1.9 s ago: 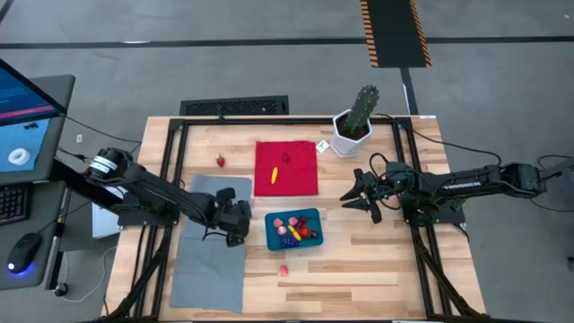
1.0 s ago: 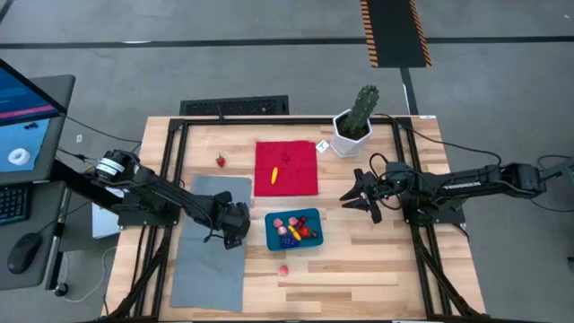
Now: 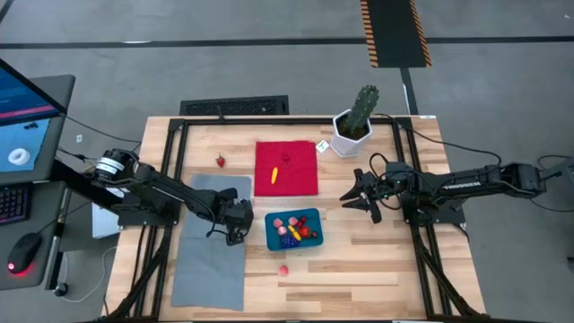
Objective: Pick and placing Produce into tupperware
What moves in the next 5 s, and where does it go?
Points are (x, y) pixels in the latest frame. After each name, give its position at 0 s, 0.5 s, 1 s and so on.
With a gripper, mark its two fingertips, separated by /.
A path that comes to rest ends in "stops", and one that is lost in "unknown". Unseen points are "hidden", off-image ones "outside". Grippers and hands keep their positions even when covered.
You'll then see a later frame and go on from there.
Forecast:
robot's left gripper: (240, 219)/(240, 219) (238, 214)/(238, 214) (231, 213)/(232, 215) (234, 214)/(236, 224) (234, 213)/(235, 220) (234, 214)/(234, 216) (242, 209)/(242, 211) (244, 197)/(243, 199) (236, 180)/(236, 181) (240, 191)/(240, 193) (265, 204)/(265, 206)

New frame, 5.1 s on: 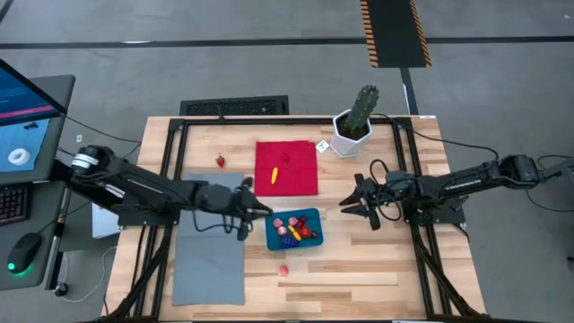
pink toy peach: (283, 270) (283, 270) (283, 270) (283, 270) (283, 270) (283, 270) (288, 275) (298, 286) (302, 289) (307, 292) hidden
robot's left gripper: (271, 210)/(271, 213) (283, 221)/(283, 225) (288, 218)/(288, 228) (281, 245)/(278, 255) (281, 259)/(279, 270) (283, 265)/(282, 276) (281, 264)/(281, 275) (283, 267)/(282, 278) (286, 281)/(283, 293) (298, 286)/(295, 297) (308, 283)/(305, 294)

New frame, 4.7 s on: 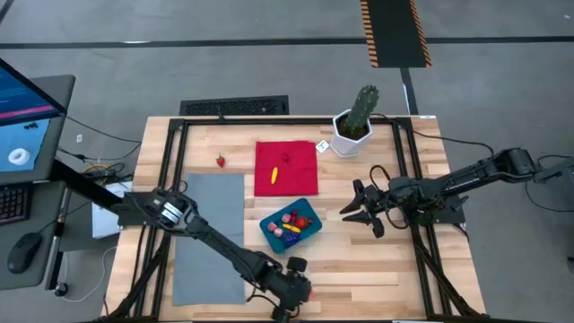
pink toy peach: (308, 293) hidden hidden hidden hidden hidden (293, 247) (275, 229) (268, 212) (272, 209) (278, 212)
robot's left gripper: (304, 291)/(300, 302) (305, 284)/(302, 296) (310, 284)/(306, 301) (311, 285)/(307, 301) (309, 289)/(307, 299) (311, 281)/(308, 288) (295, 241)/(294, 248) (274, 221)/(275, 228) (270, 216)/(269, 221) (271, 204)/(272, 208) (284, 220)/(285, 225)

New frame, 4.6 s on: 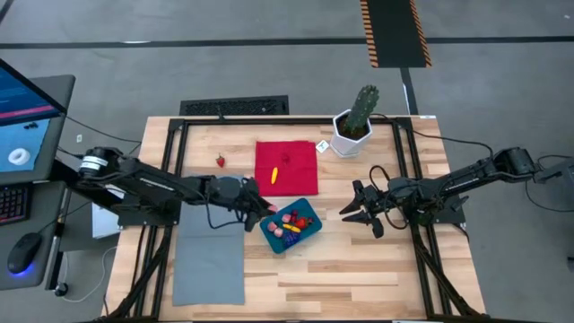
pink toy peach: (273, 209) (279, 213) (285, 217) stops
robot's left gripper: (274, 208)/(275, 212) (287, 217)/(287, 222) (287, 213)/(287, 226) (271, 198)/(269, 214) (238, 187)/(235, 204) (230, 195)/(226, 212) stops
robot's right gripper: (342, 220)/(340, 213) (342, 220)/(340, 214) (341, 218)/(339, 211) (327, 188)/(327, 181) (299, 159)/(302, 154) (291, 166)/(295, 162) (283, 168)/(287, 165) (284, 170)/(289, 166) (285, 167)/(290, 164) (284, 168)/(288, 164) (281, 170)/(285, 167)

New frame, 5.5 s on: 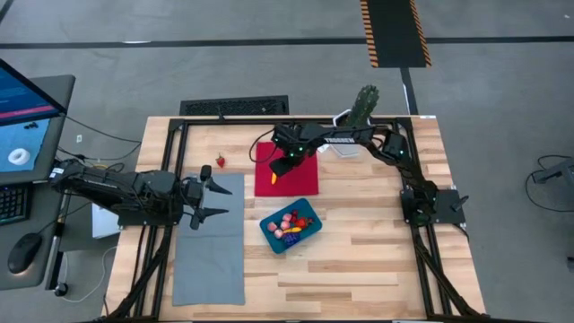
dark red toy berry: hidden hidden hidden hidden hidden (295, 193) (295, 205) (294, 217) stops
robot's left gripper: (232, 193)/(229, 209) (232, 194)/(229, 210) (232, 194)/(229, 210) (232, 194)/(229, 210) (222, 193)/(217, 210) (215, 182)/(213, 197) (214, 173)/(215, 187) (217, 173)/(219, 185) (217, 172)/(221, 185) (213, 163)/(219, 173) (213, 164)/(219, 173)
robot's right gripper: (284, 170)/(289, 167) (284, 171)/(287, 169) (287, 171)/(287, 171) (283, 161)/(283, 160) (277, 183)/(277, 182) (288, 187)/(288, 186) (304, 226)/(304, 226) (295, 221)/(295, 221) (299, 216)/(301, 211) (291, 209)/(293, 199) (278, 168)/(283, 164)

